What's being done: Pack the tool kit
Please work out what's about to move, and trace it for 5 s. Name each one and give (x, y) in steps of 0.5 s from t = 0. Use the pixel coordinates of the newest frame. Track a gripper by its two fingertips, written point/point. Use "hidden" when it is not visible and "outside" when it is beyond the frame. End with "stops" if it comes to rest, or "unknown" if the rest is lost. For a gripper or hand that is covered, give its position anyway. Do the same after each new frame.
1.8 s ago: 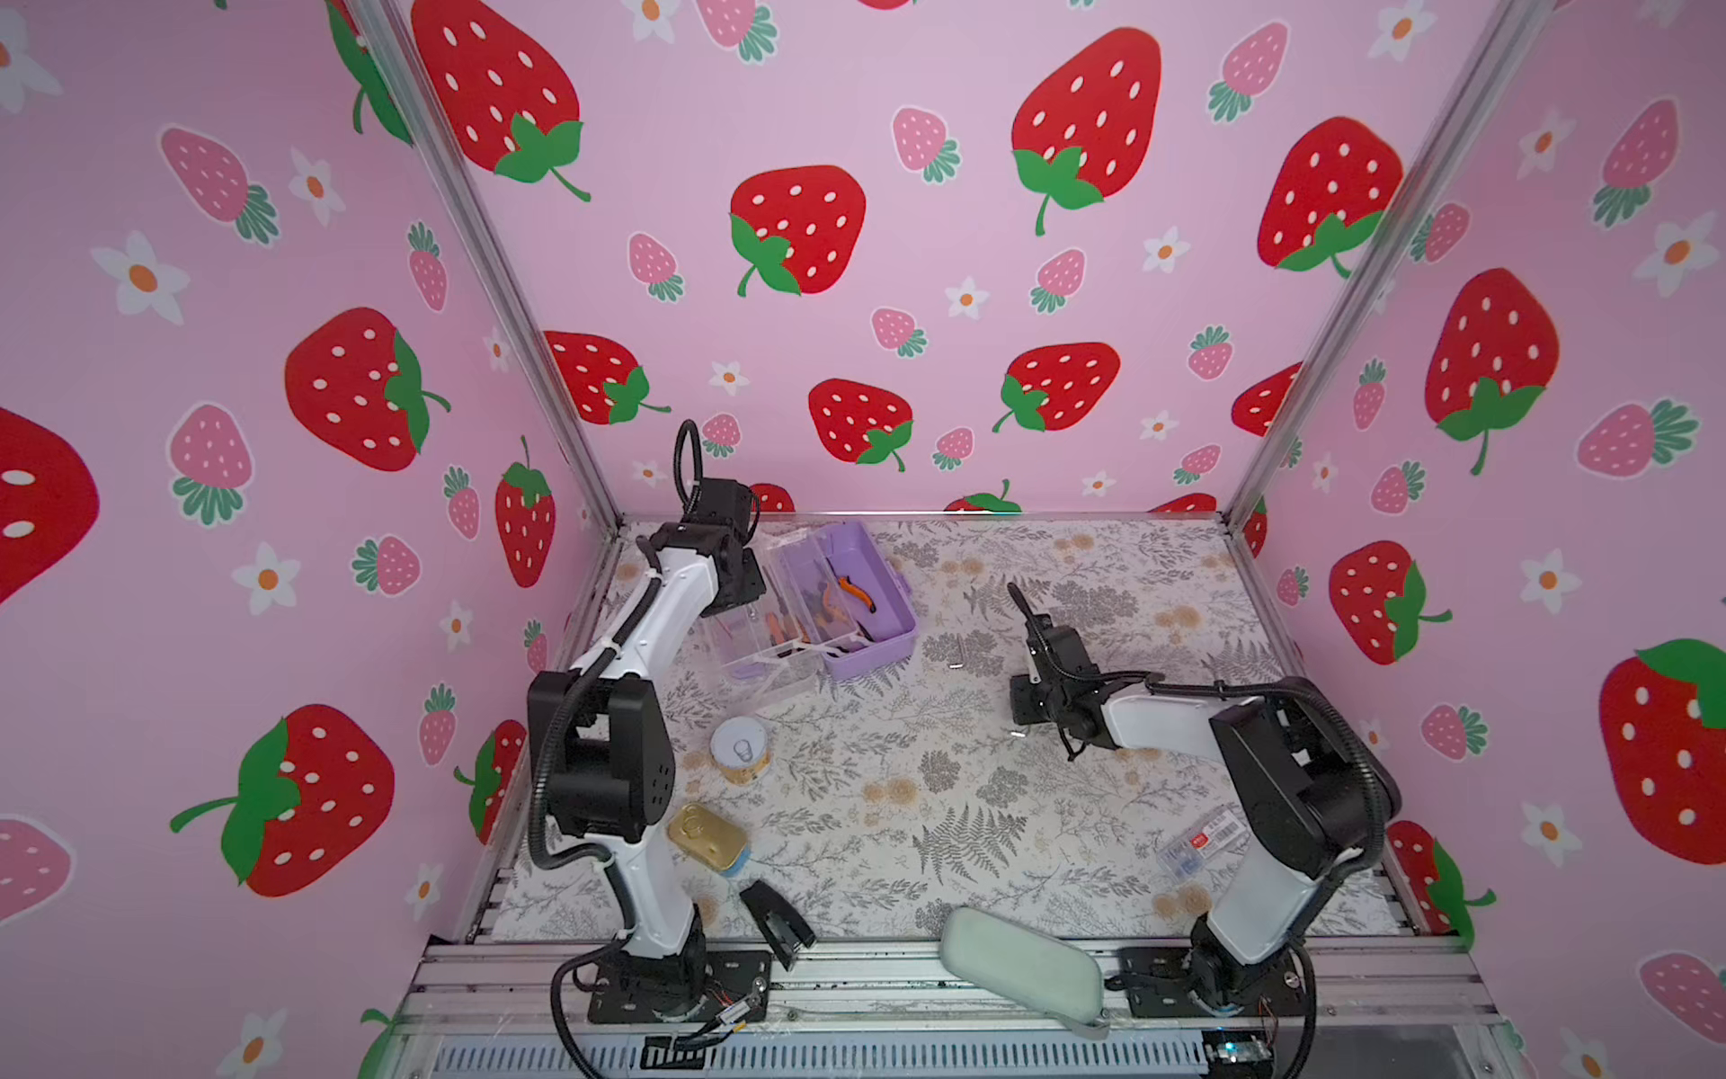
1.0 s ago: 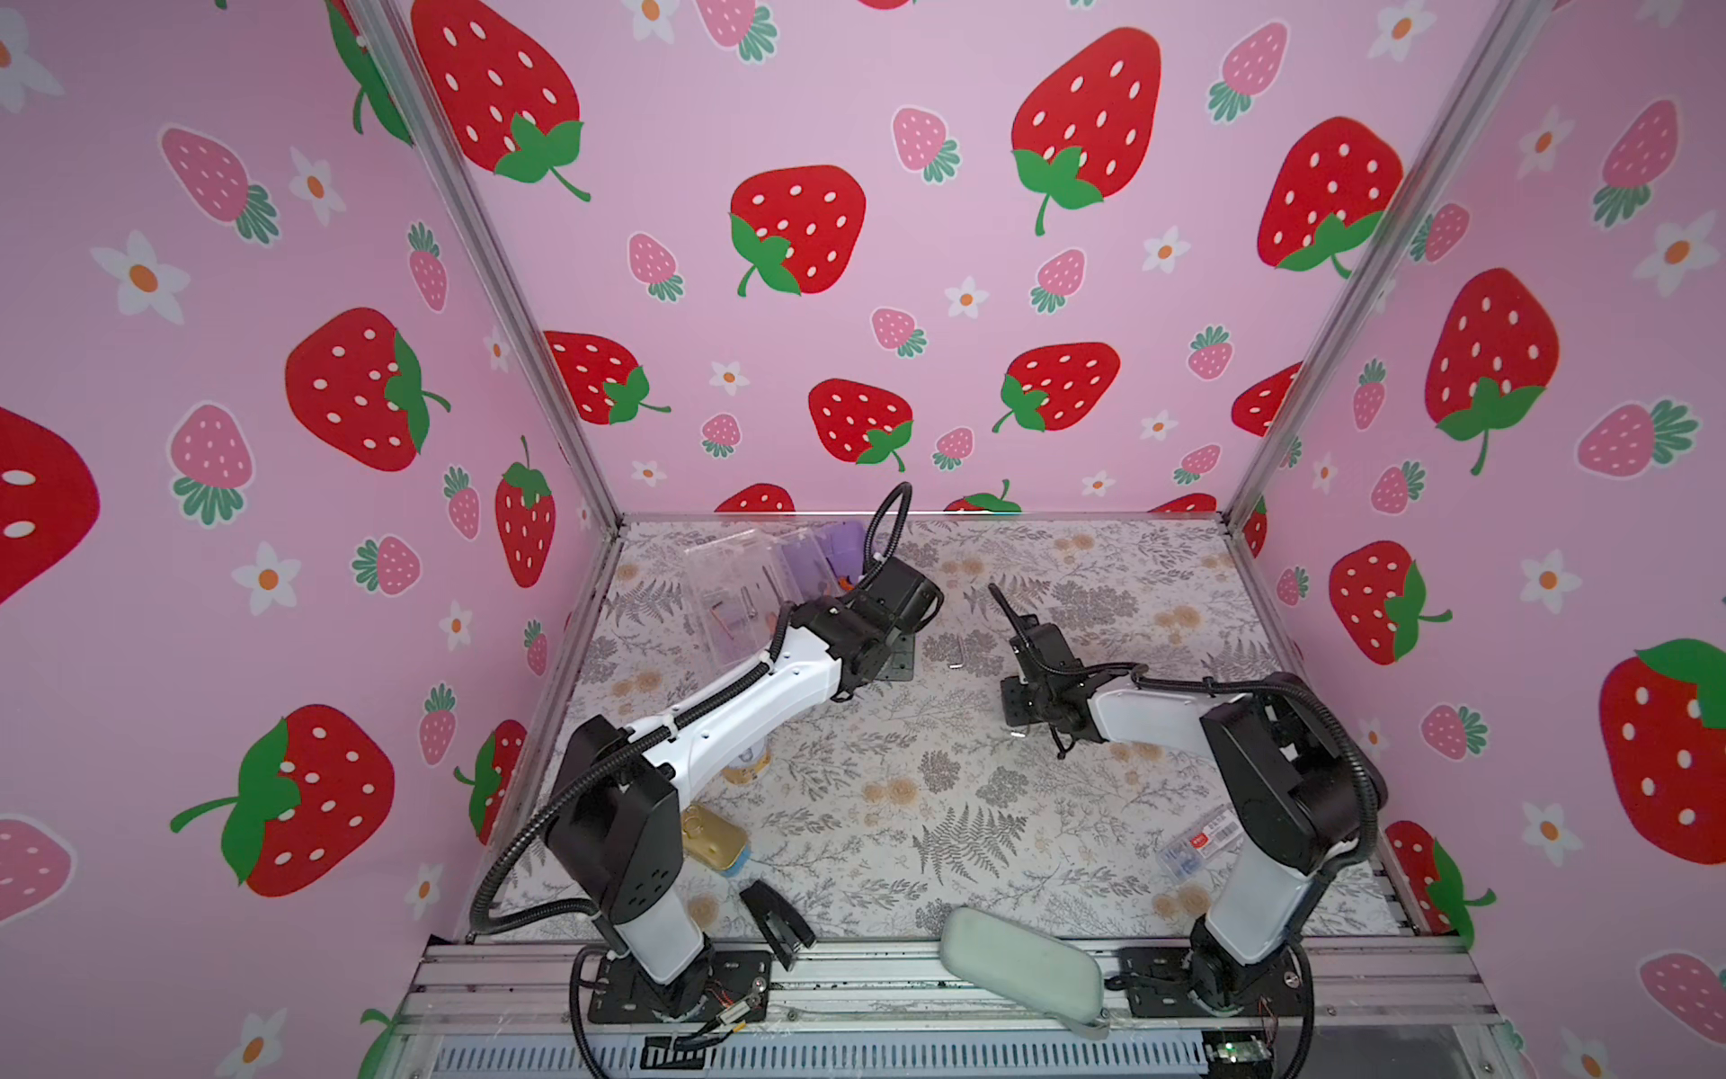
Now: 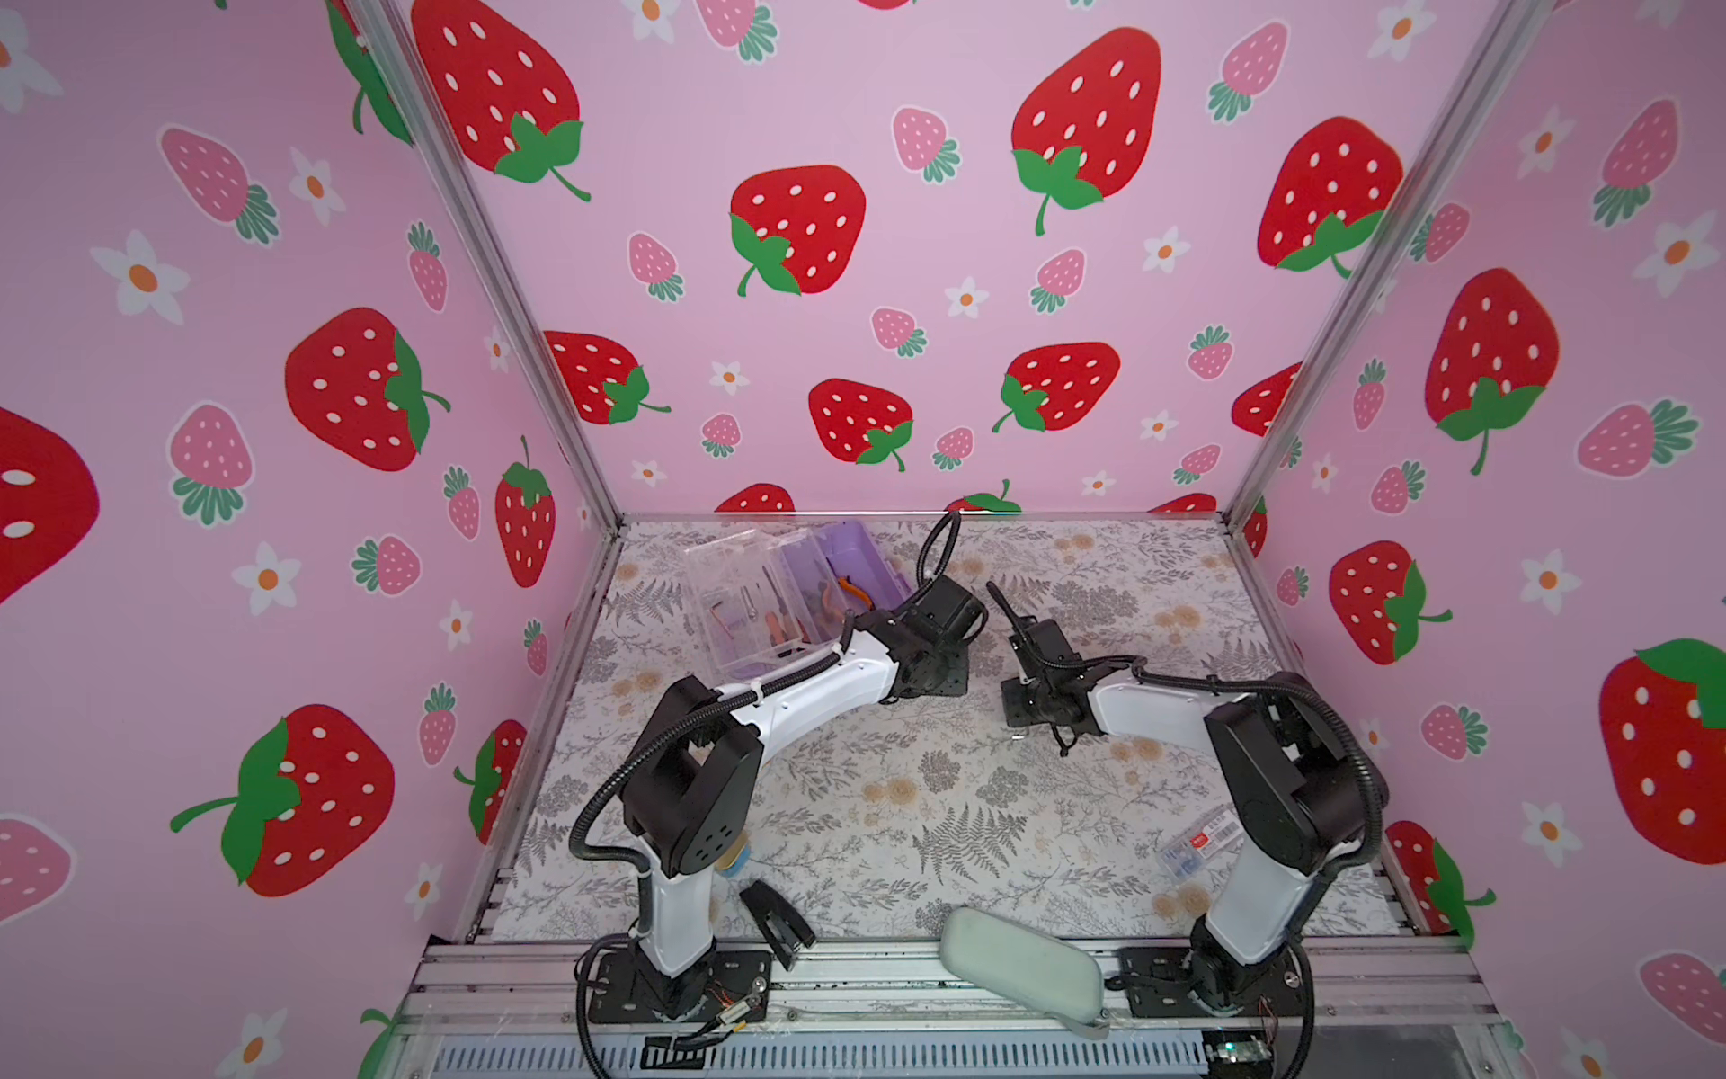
robot's left gripper: (928, 674)/(955, 675) (953, 720)/(979, 722) (954, 740)/(982, 743) (985, 744)/(1016, 749) (1000, 745)/(1020, 747) (1012, 732)/(1013, 732) (975, 717)/(980, 718) stops
robot's right gripper: (1012, 695)/(1024, 694) (1010, 707)/(1010, 707) (1015, 709)/(1015, 709) (1009, 710)/(1009, 710) (998, 708)/(998, 708) (1002, 708)/(1002, 708) (1047, 705)/(1069, 709) (1051, 708)/(1074, 711) (1032, 688)/(1056, 691) (1007, 669)/(1030, 672) (1019, 688)/(1036, 688)

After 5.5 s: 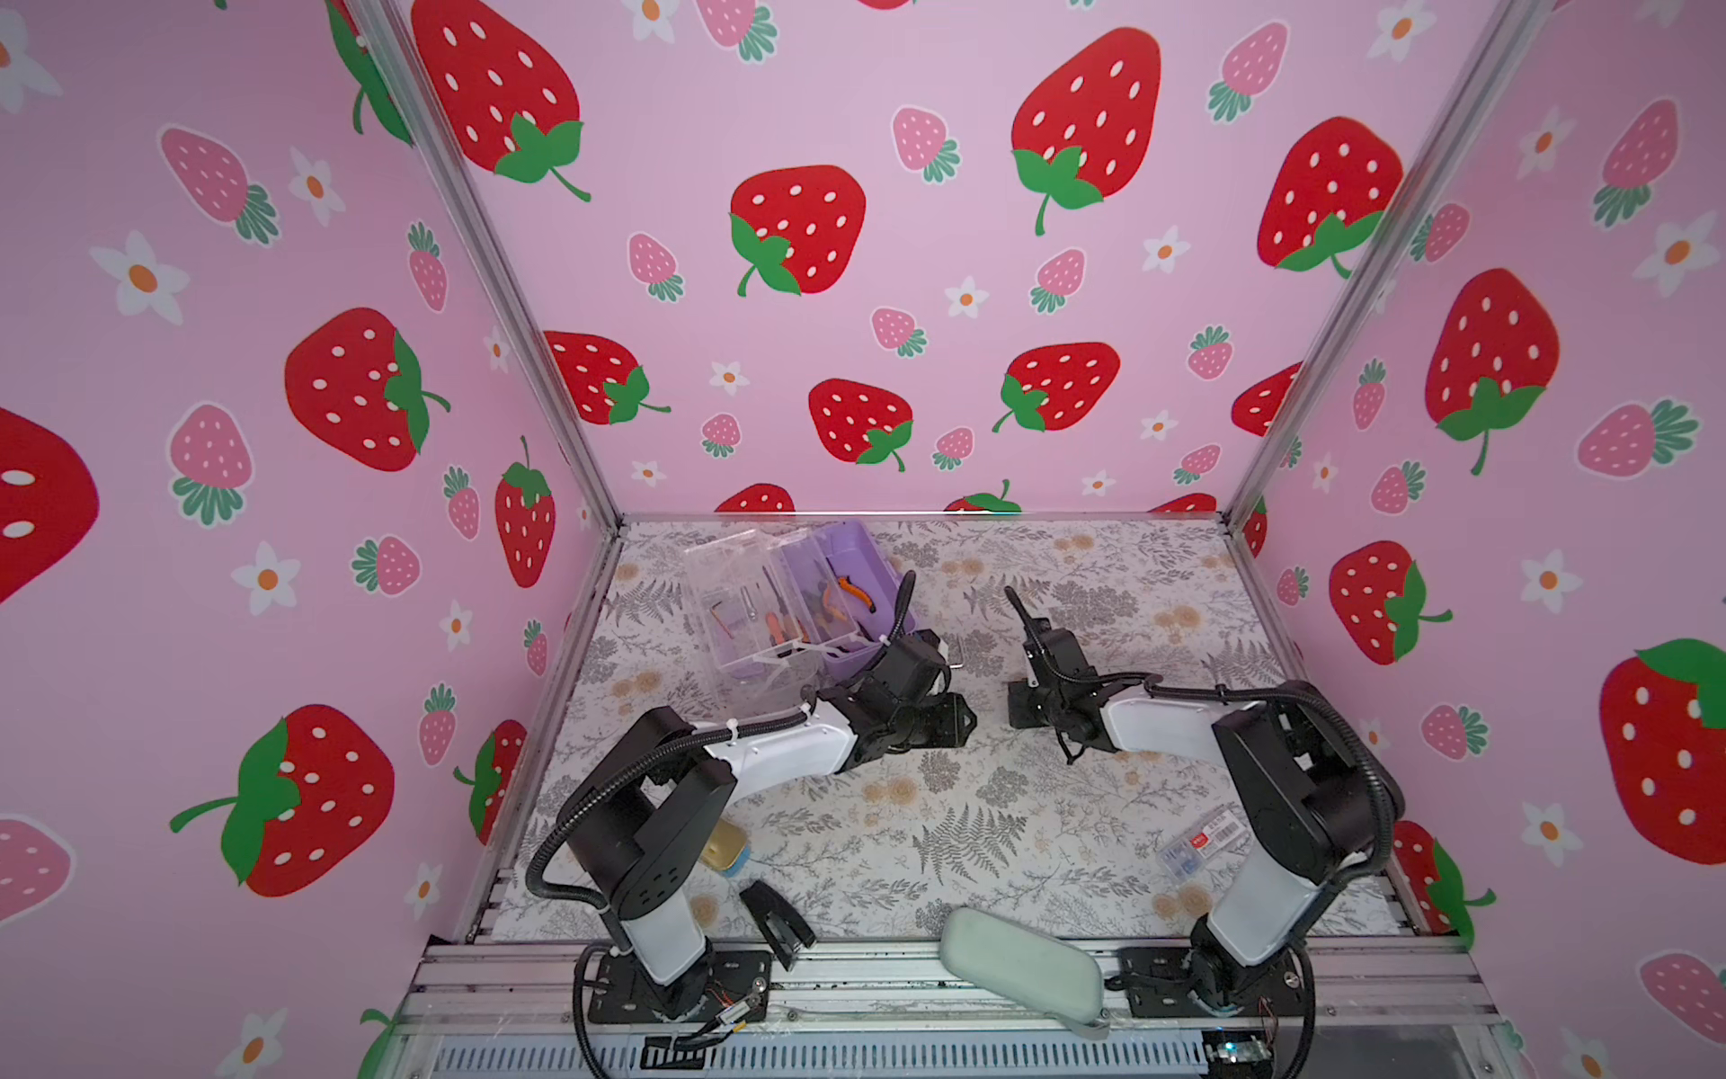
robot's left gripper: (952, 722)/(975, 721) (958, 711)/(996, 707) (968, 699)/(996, 694) (989, 682)/(990, 682) (966, 671)/(967, 671) (919, 688)/(925, 686) (913, 689)/(920, 687) (912, 688)/(919, 686) (907, 693)/(914, 690) (926, 716)/(950, 710) (964, 727)/(991, 725)
robot's right gripper: (1018, 692)/(1018, 692) (1000, 701)/(1000, 701) (992, 705)/(992, 705) (991, 696)/(991, 696) (993, 697)/(1001, 696) (978, 658)/(994, 656) (968, 641)/(986, 639) (959, 627)/(978, 626) (971, 628)/(972, 628) (993, 680)/(993, 680) (979, 695)/(979, 695)

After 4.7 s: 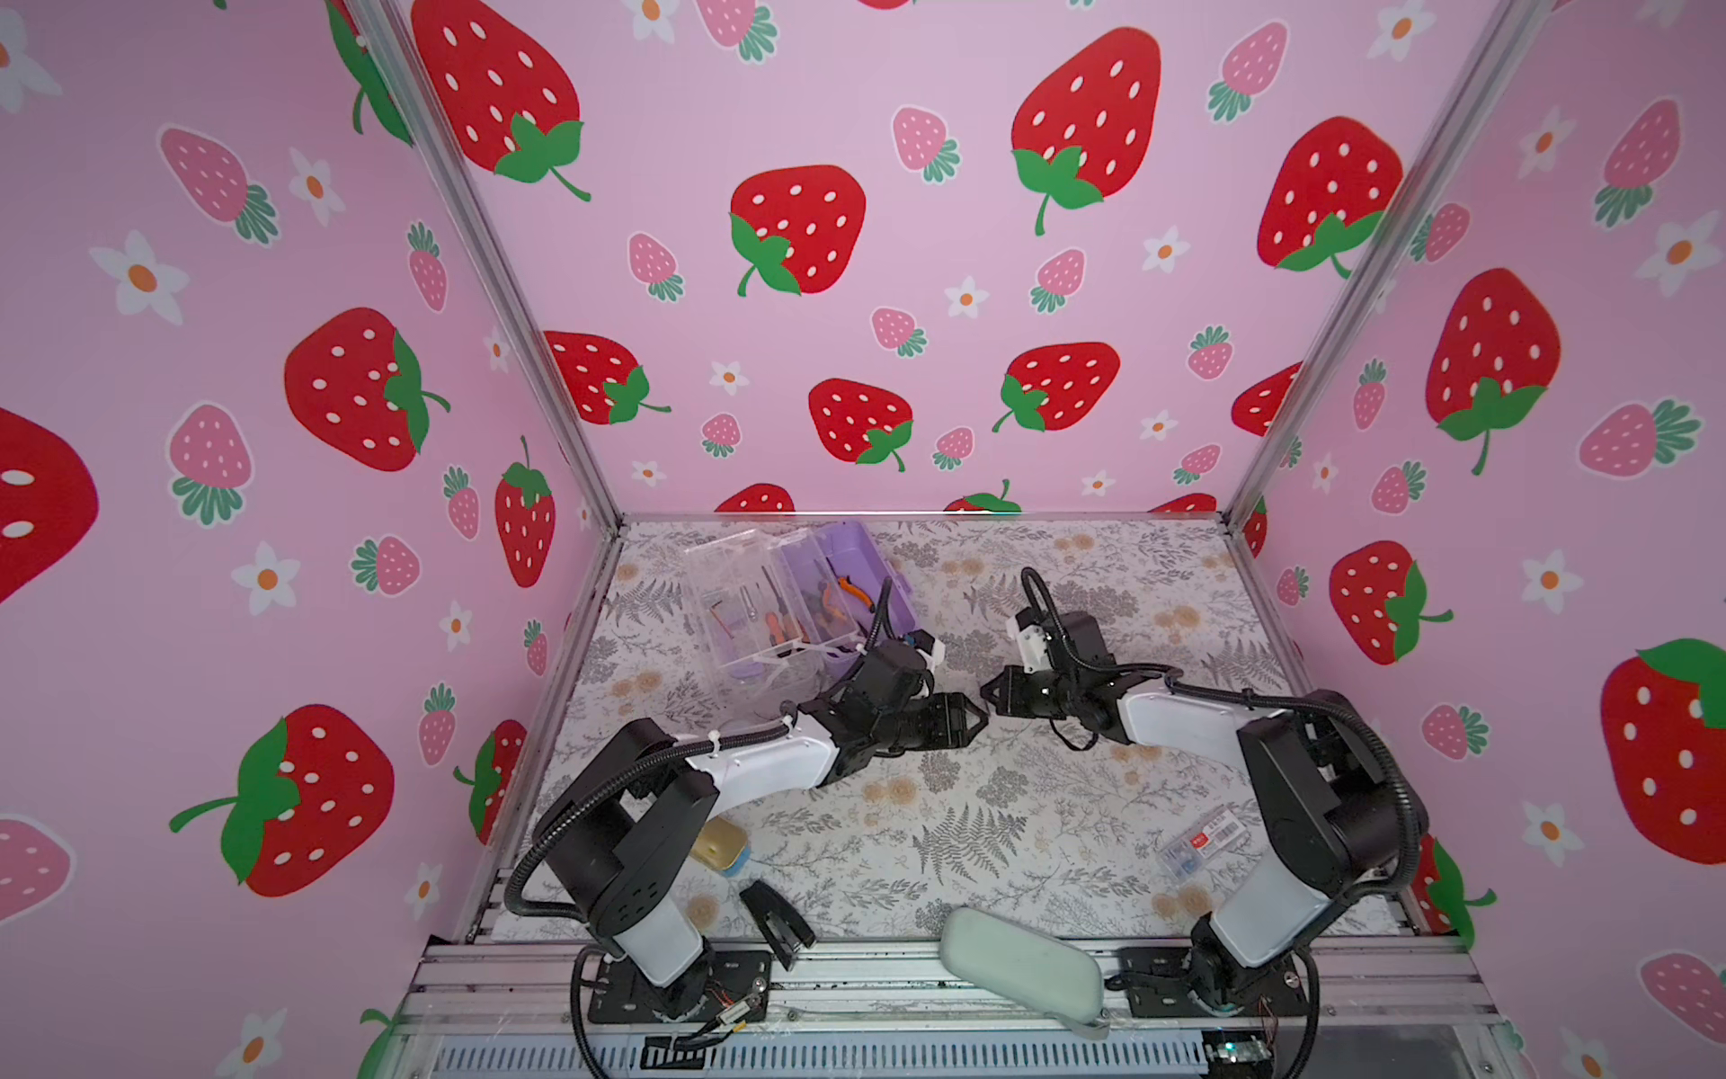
robot's left gripper: (954, 722)/(985, 718) (970, 724)/(993, 722) (980, 722)/(997, 721) (983, 715)/(986, 715) (911, 675)/(914, 675) (756, 629)/(759, 628) (725, 593)/(727, 592) (719, 593)/(736, 586) (730, 609)/(746, 602) (853, 669)/(866, 667) (891, 715)/(902, 715)
robot's right gripper: (984, 688)/(984, 689) (974, 692)/(974, 692) (971, 689)/(971, 690) (976, 687)/(976, 687) (995, 662)/(1006, 666) (1013, 683)/(1026, 687) (1024, 693)/(1037, 698) (1028, 694)/(1041, 699) (1029, 694)/(1042, 700) (996, 676)/(1015, 678) (930, 650)/(977, 652)

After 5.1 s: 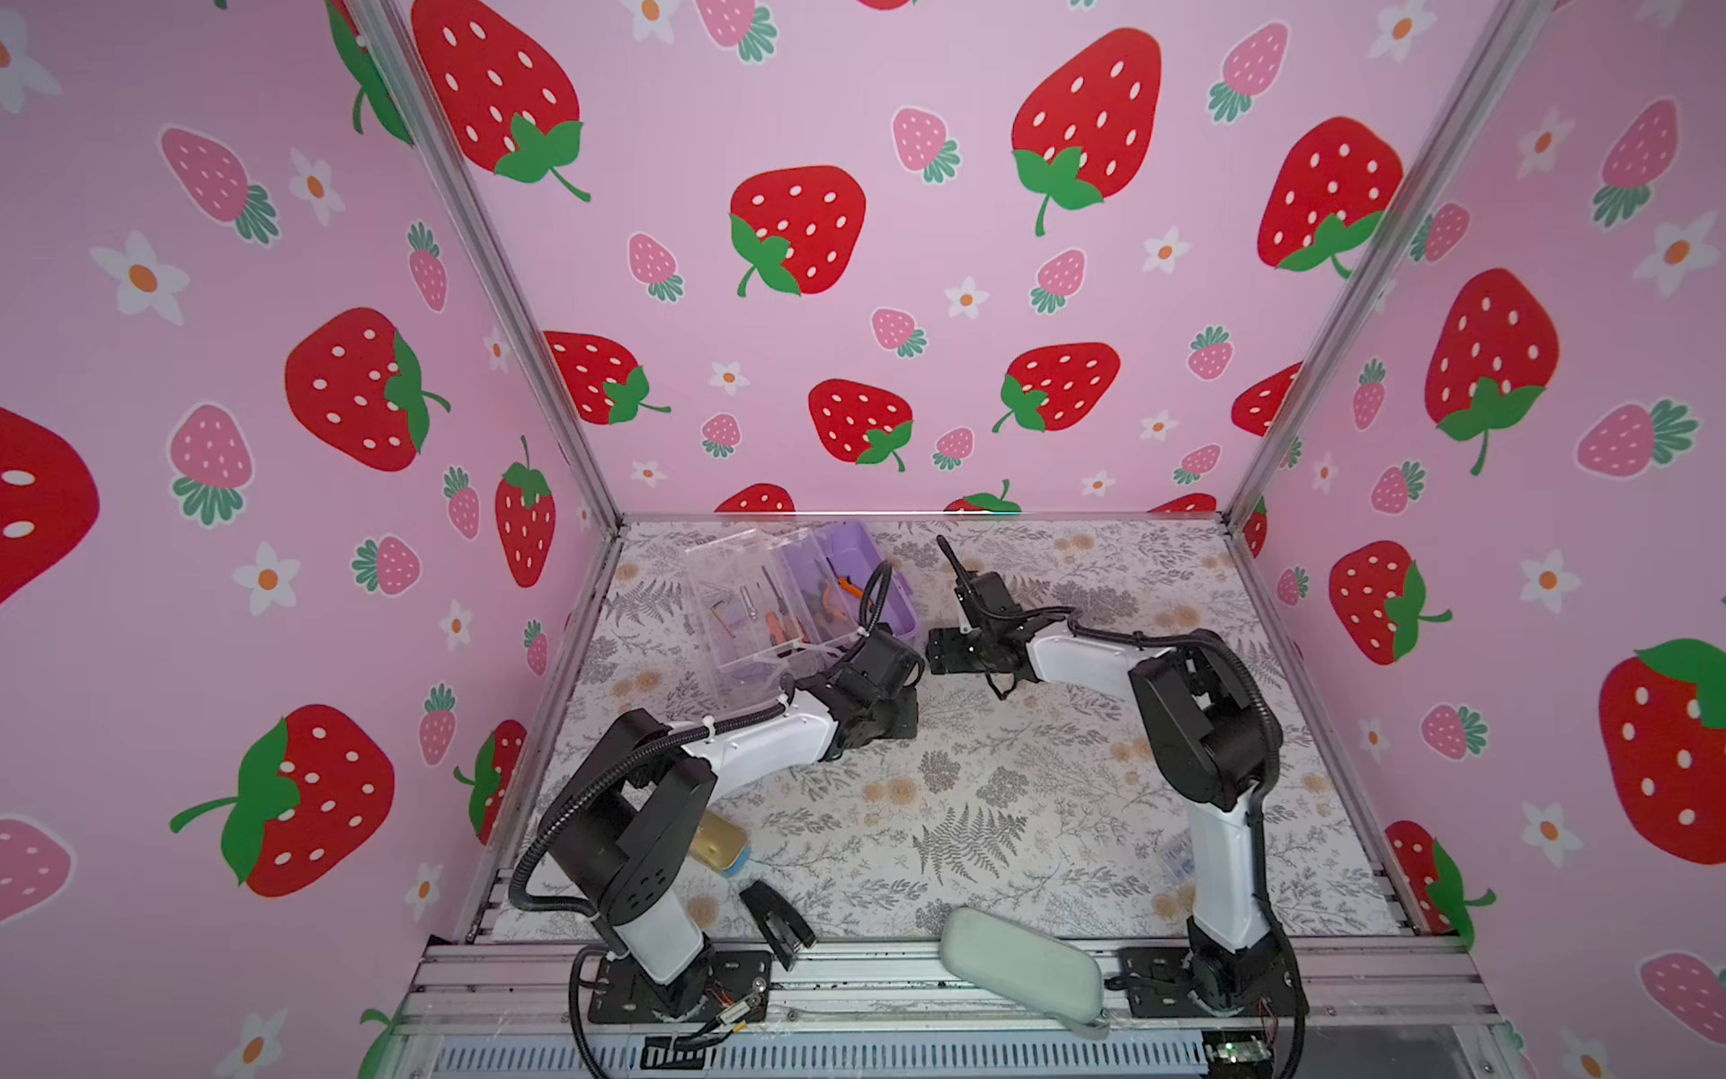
robot's left gripper: (891, 710)/(902, 710) (865, 700)/(875, 699) (871, 702)/(881, 701) (875, 701)/(884, 699) (922, 716)/(946, 714) (946, 719)/(970, 718) (959, 718)/(979, 717) (957, 712)/(959, 712) (833, 607)/(836, 607) (737, 623)/(739, 623) (724, 637)/(727, 636)
robot's right gripper: (929, 646)/(970, 648) (923, 629)/(937, 629) (918, 644)/(921, 643) (937, 670)/(937, 670) (955, 690)/(955, 691) (958, 691)/(958, 691) (953, 693)/(953, 693) (948, 696)/(952, 697) (970, 684)/(984, 684) (968, 719)/(983, 720) (963, 723)/(978, 724)

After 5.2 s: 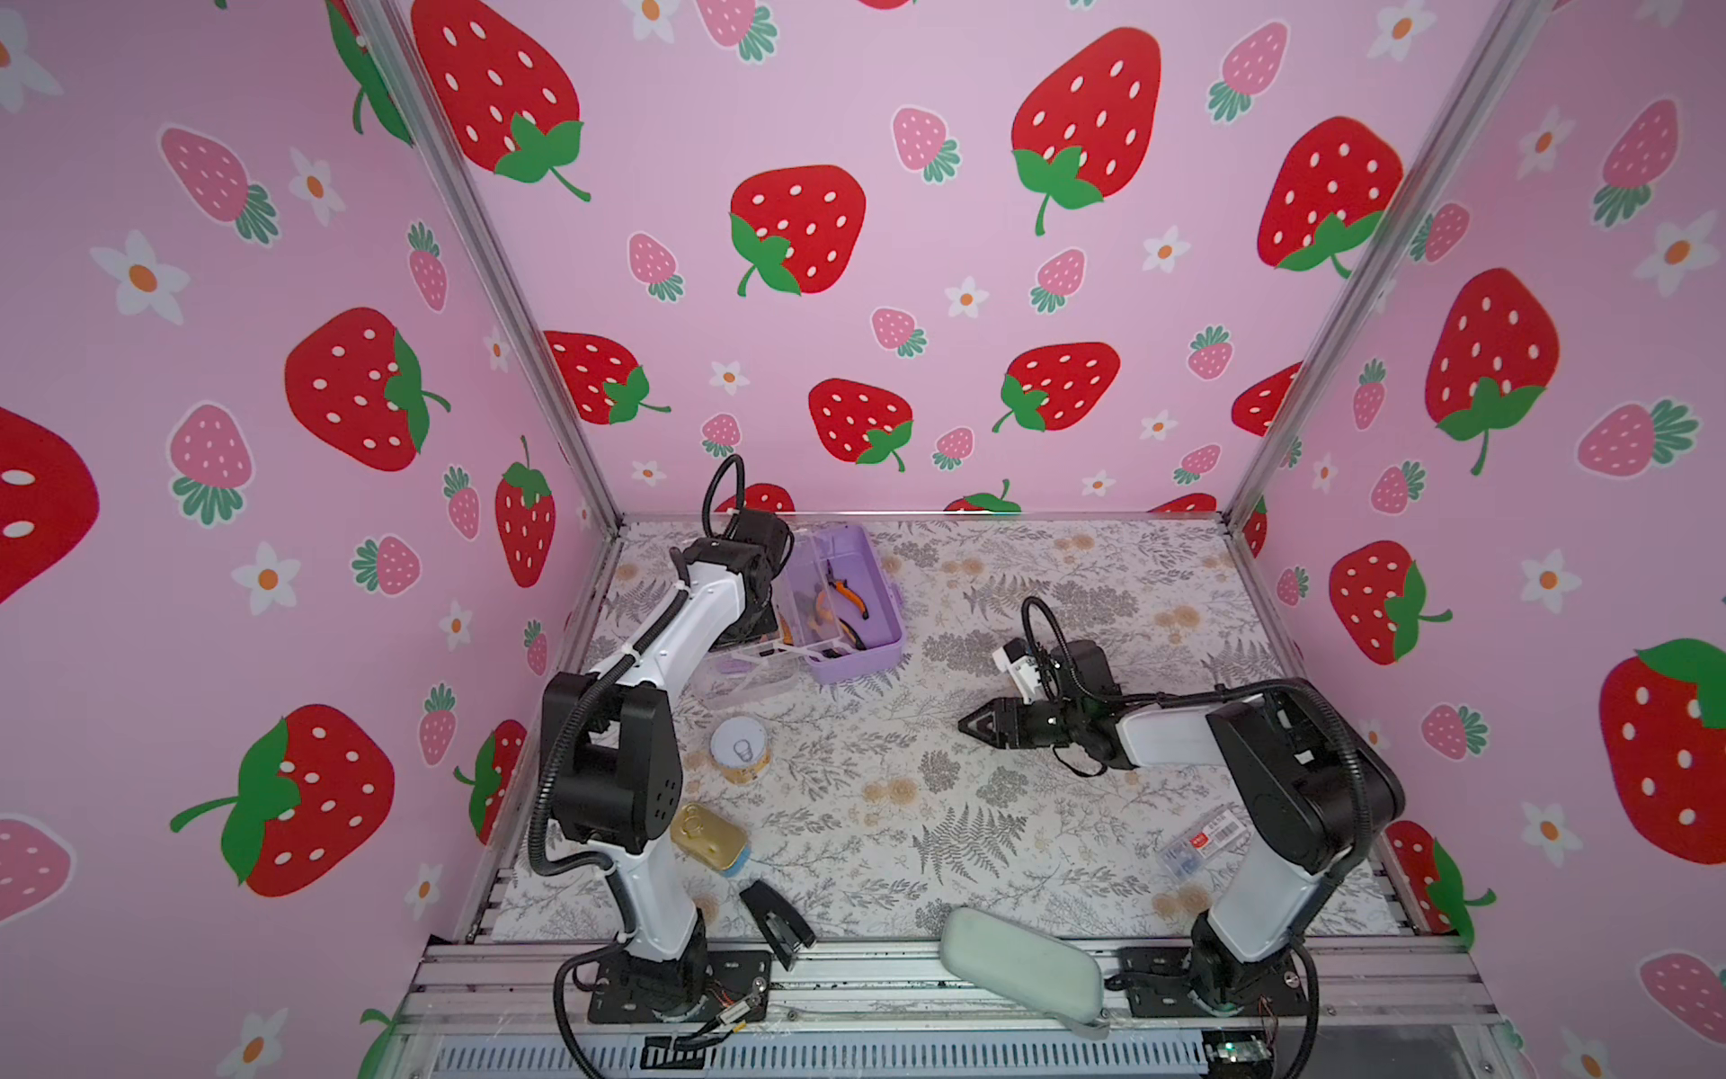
purple toolbox with clear lid: (796, 610) (796, 610) (796, 610) (796, 610) (799, 608) (807, 609) (827, 617) (847, 625) (860, 633) (874, 641) (889, 650)
robot's left gripper: (720, 638)/(732, 635) (696, 614)/(714, 608) (620, 674)/(639, 653) (663, 692)/(678, 661) (698, 690)/(716, 663) (716, 684)/(721, 680) (715, 675)/(719, 673) (731, 665)/(735, 663) (753, 658)/(757, 657) (765, 655)/(770, 655) (787, 652)/(791, 652)
robot's right gripper: (962, 723)/(978, 725) (965, 722)/(982, 723) (1023, 661)/(1037, 660) (932, 615)/(960, 613) (886, 610)/(912, 610) (896, 620)/(921, 617) (922, 644)/(947, 641) (935, 668)/(959, 665) (939, 678)/(963, 675) stops

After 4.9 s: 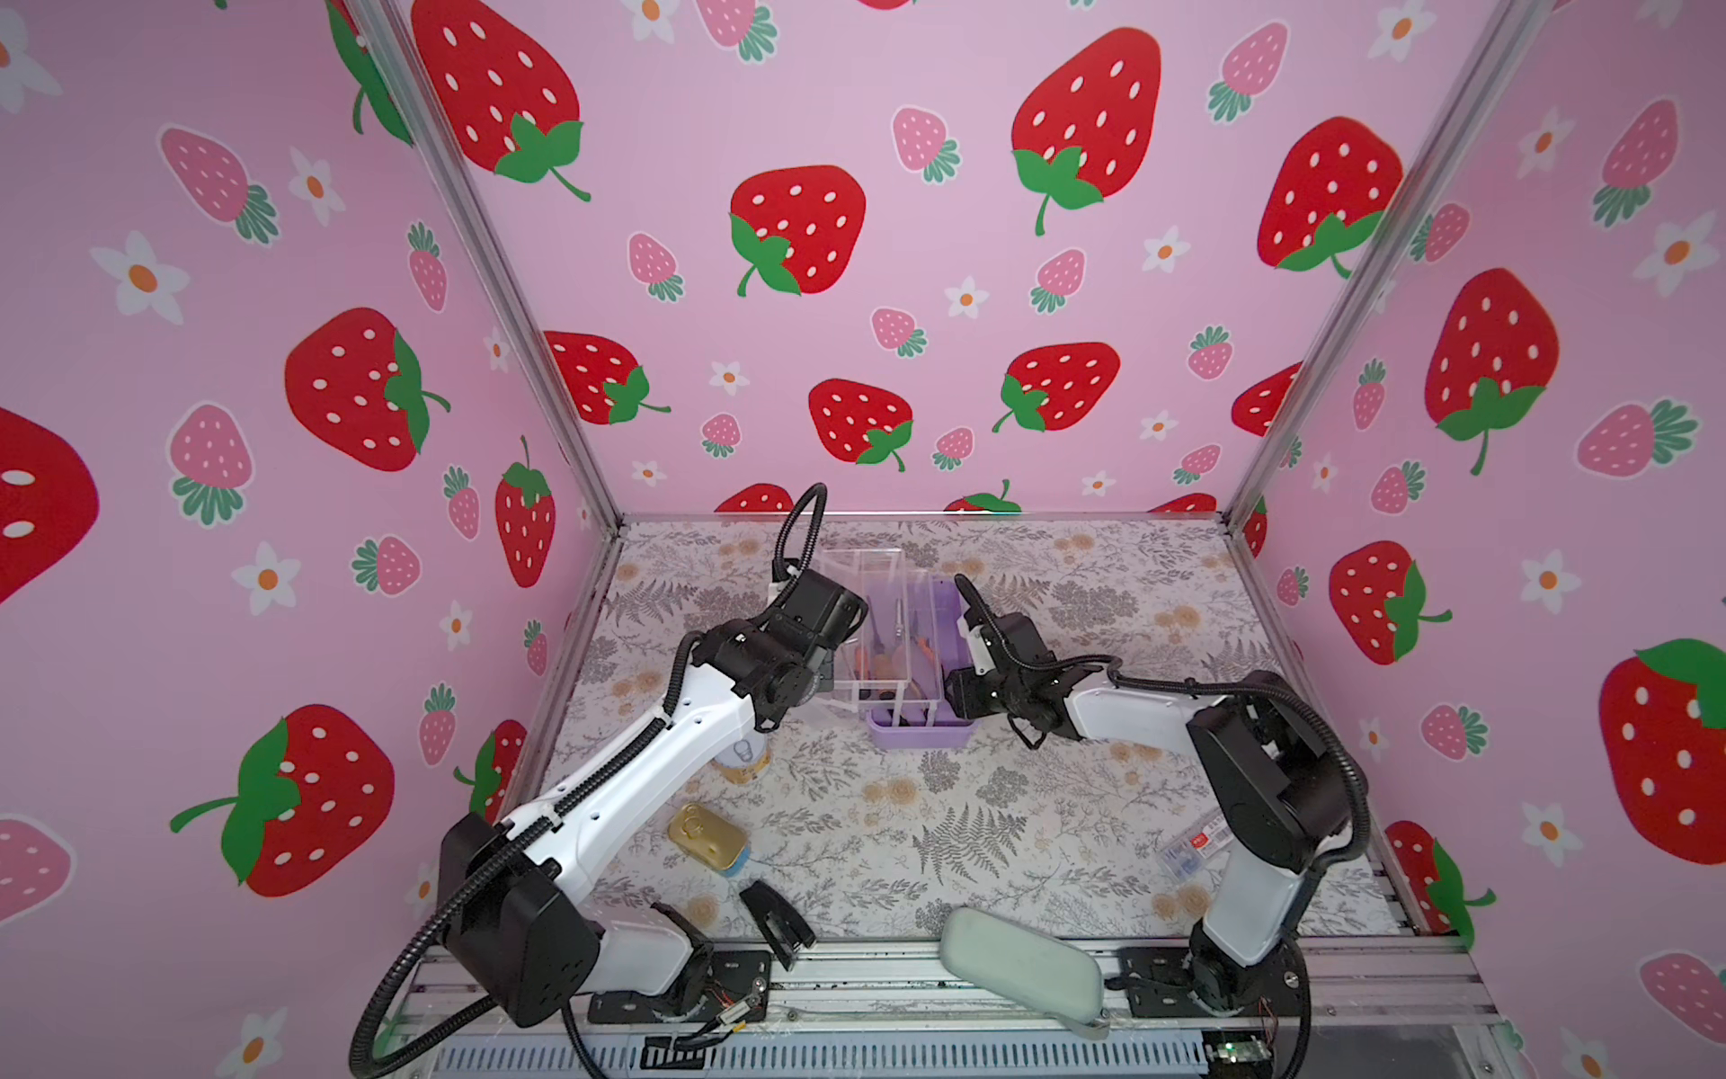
robot's left gripper: (784, 654)/(789, 654) (801, 641)/(806, 641) (825, 636)/(831, 636) (849, 636)/(856, 637) (874, 628)/(882, 630) (912, 634)/(920, 635) (923, 641)/(931, 642) (918, 629)/(928, 630) (873, 605)/(901, 606) (838, 625)/(855, 625) (851, 625)/(868, 625)
robot's right gripper: (940, 686)/(963, 683) (941, 689)/(964, 686) (941, 688)/(964, 685) (941, 688)/(963, 685) (938, 684)/(960, 682) (937, 683)/(959, 681) (933, 680)/(955, 678) (933, 680)/(955, 678) (934, 681)/(957, 678) (939, 682)/(964, 679) (998, 622)/(1041, 619)

